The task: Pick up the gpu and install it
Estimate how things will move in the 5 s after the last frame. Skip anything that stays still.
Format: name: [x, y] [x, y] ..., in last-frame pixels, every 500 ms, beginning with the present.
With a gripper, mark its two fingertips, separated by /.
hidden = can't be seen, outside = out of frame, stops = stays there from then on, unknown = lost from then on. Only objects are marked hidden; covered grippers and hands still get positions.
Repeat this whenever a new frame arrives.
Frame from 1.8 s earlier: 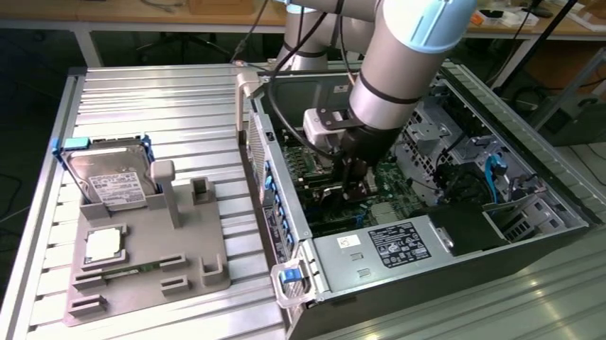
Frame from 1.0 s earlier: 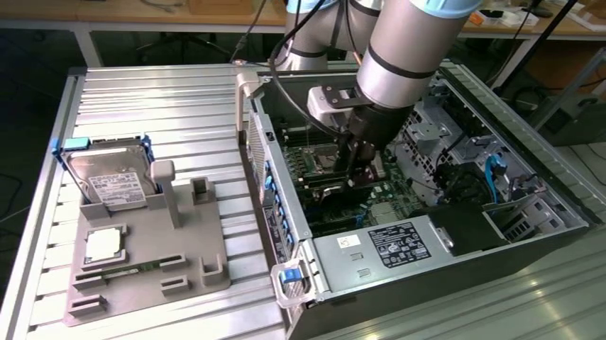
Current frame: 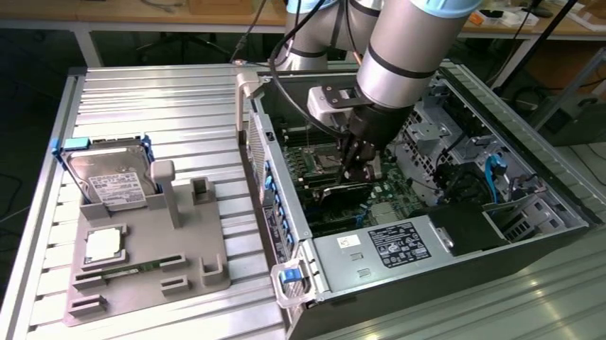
gripper: [342, 178]/[342, 178] [342, 178]/[342, 178] [342, 178]/[342, 178] [342, 178]/[342, 178] [339, 180]/[339, 180] [333, 182]/[333, 183] stops

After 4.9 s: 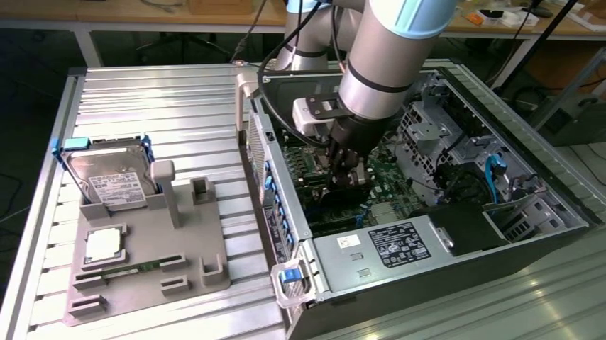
gripper: [331, 183]/[331, 183] [327, 180]/[327, 180] [317, 181]/[317, 181] [311, 180]/[311, 181] [306, 178]/[306, 178] [303, 177]/[303, 177] [298, 174]/[299, 175] [292, 173]/[292, 173] stops

